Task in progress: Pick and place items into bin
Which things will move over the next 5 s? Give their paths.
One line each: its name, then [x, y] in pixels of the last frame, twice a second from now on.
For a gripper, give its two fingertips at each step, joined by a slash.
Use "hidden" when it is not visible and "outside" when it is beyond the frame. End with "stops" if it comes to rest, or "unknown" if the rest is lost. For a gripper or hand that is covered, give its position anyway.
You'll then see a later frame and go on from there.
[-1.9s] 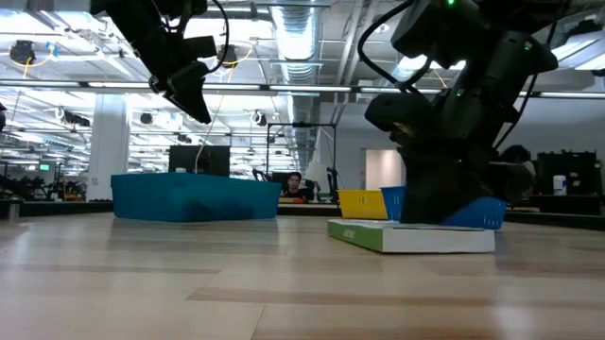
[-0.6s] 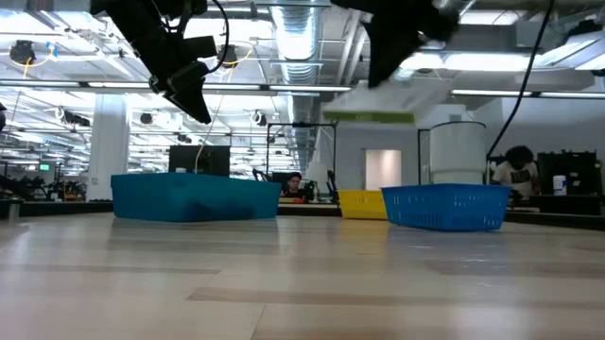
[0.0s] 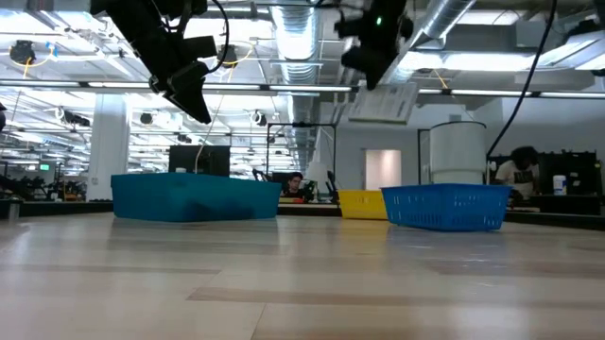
white and green flat box: [383, 103] [377, 137] [382, 163] [385, 175] [377, 194] hidden hidden hidden hidden hidden hidden
robot's right gripper: [371, 84]/[371, 84] [362, 123]/[362, 123] [365, 145]/[365, 145] [367, 159]/[367, 159] [363, 162]/[364, 160] [361, 159]/[362, 157] [392, 115]/[392, 110] [447, 89]/[445, 85] outside outside outside

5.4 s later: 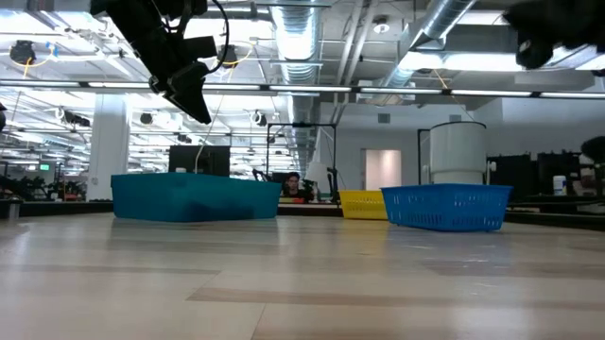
robot's left gripper: [204, 121]/[208, 122] [203, 121]/[207, 123] [203, 121]/[207, 123] [204, 122]/[208, 123] [204, 122]/[208, 123] [204, 122]/[208, 123] [204, 122]/[208, 123] [204, 121]/[207, 123] [192, 102]/[199, 103] [186, 85]/[191, 81] [166, 59]/[167, 55]
robot's right gripper: outside/[510, 3] [477, 70]/[474, 74] [459, 101]/[458, 102] [454, 130]/[454, 132] [453, 116]/[452, 119] [475, 48]/[471, 52] [475, 42]/[472, 47] stops

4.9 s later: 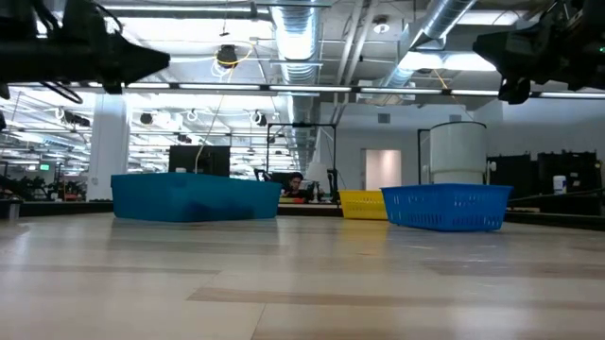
robot's left gripper: [171, 67]/[172, 63] [167, 58]/[166, 54] [169, 95]/[168, 92] stops

